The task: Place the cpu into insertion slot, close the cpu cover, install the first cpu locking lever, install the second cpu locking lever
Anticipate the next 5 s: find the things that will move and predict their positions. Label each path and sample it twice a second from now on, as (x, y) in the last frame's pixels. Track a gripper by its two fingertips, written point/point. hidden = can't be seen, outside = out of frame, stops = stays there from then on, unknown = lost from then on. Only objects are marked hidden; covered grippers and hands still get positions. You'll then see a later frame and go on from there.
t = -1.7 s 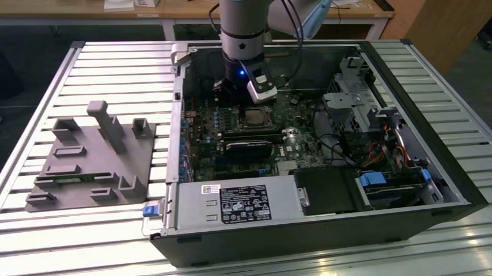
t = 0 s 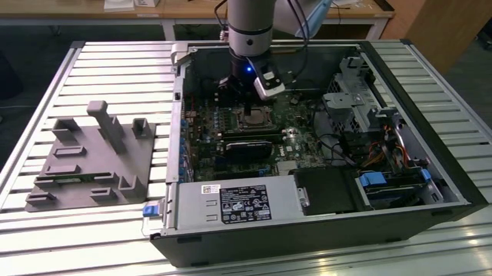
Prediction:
gripper: (248, 116)/(247, 116) (253, 116)/(253, 116) (256, 116)/(256, 116) (256, 114)/(256, 114) (257, 112)/(256, 112) (257, 112)/(257, 112) (257, 111)/(257, 111) (257, 111)/(257, 111) (257, 109)/(257, 109) stops

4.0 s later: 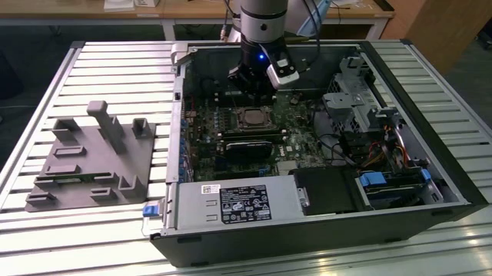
gripper: (257, 109)/(257, 109) (257, 107)/(257, 107) (258, 106)/(257, 106) (258, 106)/(257, 106) (256, 106)/(256, 106) (252, 106)/(251, 106) (246, 106)/(246, 106) (240, 107)/(240, 107) (233, 107)/(232, 107) (229, 105)/(228, 105) (227, 101)/(227, 101)

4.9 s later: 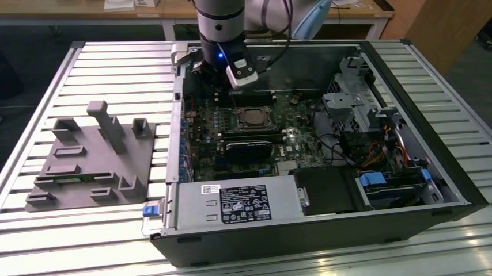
second metal CPU locking lever: (234, 100) (234, 100) (234, 100) (234, 100) (234, 100) (234, 100) (236, 99) (241, 100) (247, 102) stops
gripper: (227, 101)/(227, 101) (226, 98)/(225, 98) (225, 96)/(224, 96) (225, 96)/(225, 96) (225, 97)/(225, 97) (226, 97)/(226, 97) (231, 96)/(231, 96) (239, 96)/(239, 96) (247, 96)/(247, 96) (252, 96)/(252, 96) (253, 96)/(252, 96)

